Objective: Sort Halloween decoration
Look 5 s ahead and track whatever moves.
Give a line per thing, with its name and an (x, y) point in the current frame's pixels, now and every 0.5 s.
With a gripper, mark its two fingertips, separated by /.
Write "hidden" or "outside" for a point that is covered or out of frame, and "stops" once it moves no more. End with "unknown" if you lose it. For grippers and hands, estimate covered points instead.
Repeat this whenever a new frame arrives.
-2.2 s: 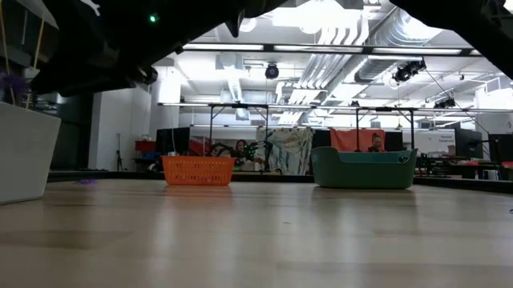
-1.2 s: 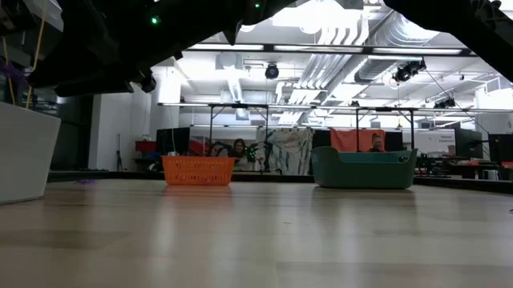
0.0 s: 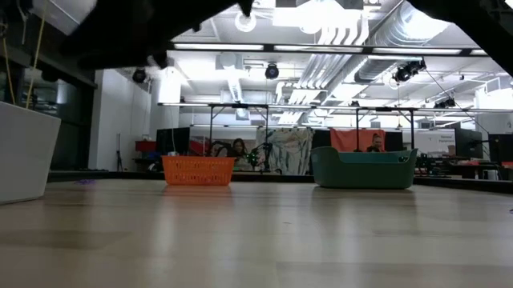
black toy spider: (511, 211) (511, 211) (511, 211) (511, 211) (511, 211) (511, 209) (509, 206) (432, 172) (286, 88) (250, 20) hidden
robot's left gripper: outside outside (167, 8)/(167, 8) (200, 35)/(200, 35) (205, 26)/(205, 26) (205, 27)/(205, 27) (205, 27)/(205, 27) outside outside outside outside
robot's right gripper: (62, 50)/(81, 64) (199, 51)/(201, 63) (333, 82)/(328, 97) (492, 99)/(458, 125) outside/(503, 200) outside/(511, 215) outside (483, 196)/(480, 196) (242, 83)/(242, 83) (249, 15)/(249, 15) outside

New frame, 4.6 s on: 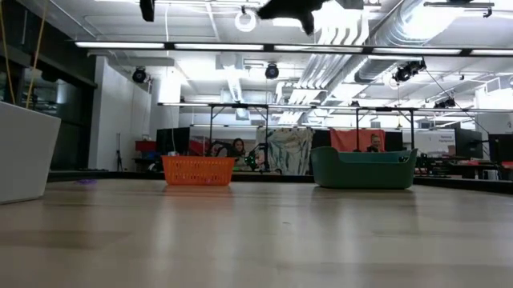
black toy spider: (257, 14) hidden hidden (169, 35) hidden hidden hidden hidden hidden hidden hidden
robot's left gripper: outside outside outside outside outside outside outside outside outside (215, 3)/(215, 3) (214, 20)/(214, 20)
robot's right gripper: (258, 14)/(258, 14) outside outside (178, 36)/(178, 36) (32, 43)/(32, 43) outside/(6, 65) (43, 28)/(52, 53) (213, 92)/(206, 107) (298, 91)/(294, 109) outside/(279, 17) (272, 7)/(272, 11)

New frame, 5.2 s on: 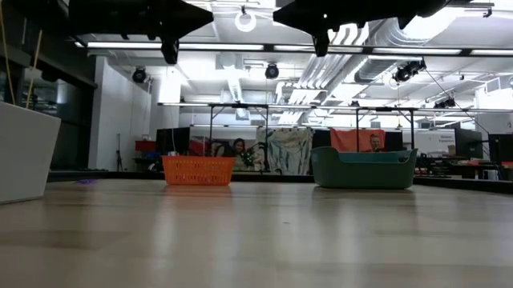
purple toy spider: (84, 182) (84, 182) (84, 182) (84, 182) (81, 182) (72, 179) (138, 111) (204, 8) hidden hidden hidden
robot's left gripper: (214, 18)/(214, 18) (213, 19)/(213, 19) (144, 123)/(149, 120) (90, 167)/(103, 167) (74, 183)/(88, 187) (69, 179)/(69, 179) (138, 120)/(138, 119) (208, 3)/(208, 3) (214, 2)/(214, 2) outside outside
robot's right gripper: (273, 15)/(273, 16) (274, 20)/(274, 20) (278, 37)/(278, 37) (280, 44)/(280, 45) (281, 49)/(281, 49) (281, 49)/(281, 49) (278, 38)/(278, 38) (273, 1)/(273, 1) outside outside (275, 16)/(275, 16)

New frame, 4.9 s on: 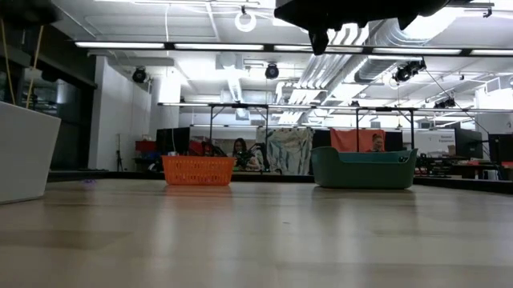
robot's left gripper: outside outside outside outside outside outside (218, 41)/(218, 41) (113, 130)/(115, 131) (83, 168)/(96, 171) (90, 179)/(105, 182) (87, 185)/(93, 186)
robot's right gripper: (274, 13)/(274, 13) (275, 17)/(275, 17) (276, 21)/(276, 21) (274, 10)/(274, 10) outside outside outside (274, 3)/(274, 4) (274, 10)/(274, 11) (275, 13)/(275, 14) (275, 19)/(275, 20)

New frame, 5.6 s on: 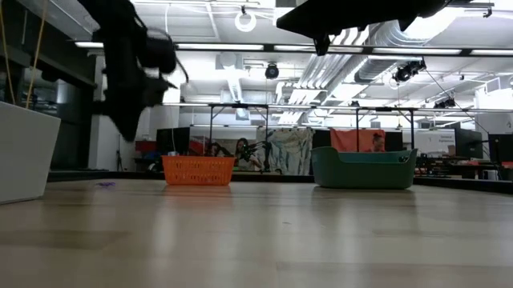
purple toy spider: (105, 185) (105, 185) (105, 185) (118, 171) (149, 133) hidden hidden hidden hidden hidden hidden
robot's left gripper: (128, 143)/(128, 143) (105, 141)/(109, 141) (97, 177)/(109, 177) (98, 190)/(109, 192) (136, 158)/(136, 158) outside outside outside outside outside outside
robot's right gripper: (276, 22)/(276, 23) (276, 22)/(276, 23) (276, 24)/(276, 25) (276, 24)/(276, 25) (276, 24)/(276, 25) outside outside outside outside (274, 4)/(274, 5) (274, 5)/(274, 6)

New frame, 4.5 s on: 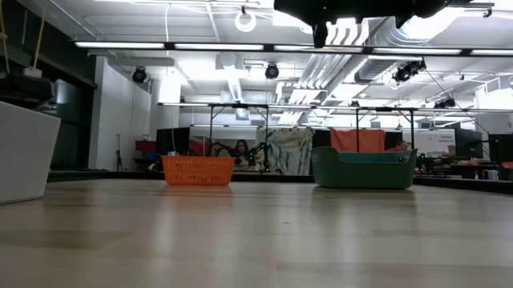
robot's left gripper: outside outside outside outside (138, 16)/(122, 5) outside (196, 7)/(196, 7) (163, 38)/(163, 38) (160, 56)/(160, 56) (160, 69)/(160, 69) (159, 69)/(159, 69)
robot's right gripper: (274, 4)/(274, 5) (274, 5)/(274, 6) (275, 19)/(275, 20) (275, 17)/(275, 18) outside outside outside outside outside (373, 14)/(373, 14) (384, 41)/(384, 41)

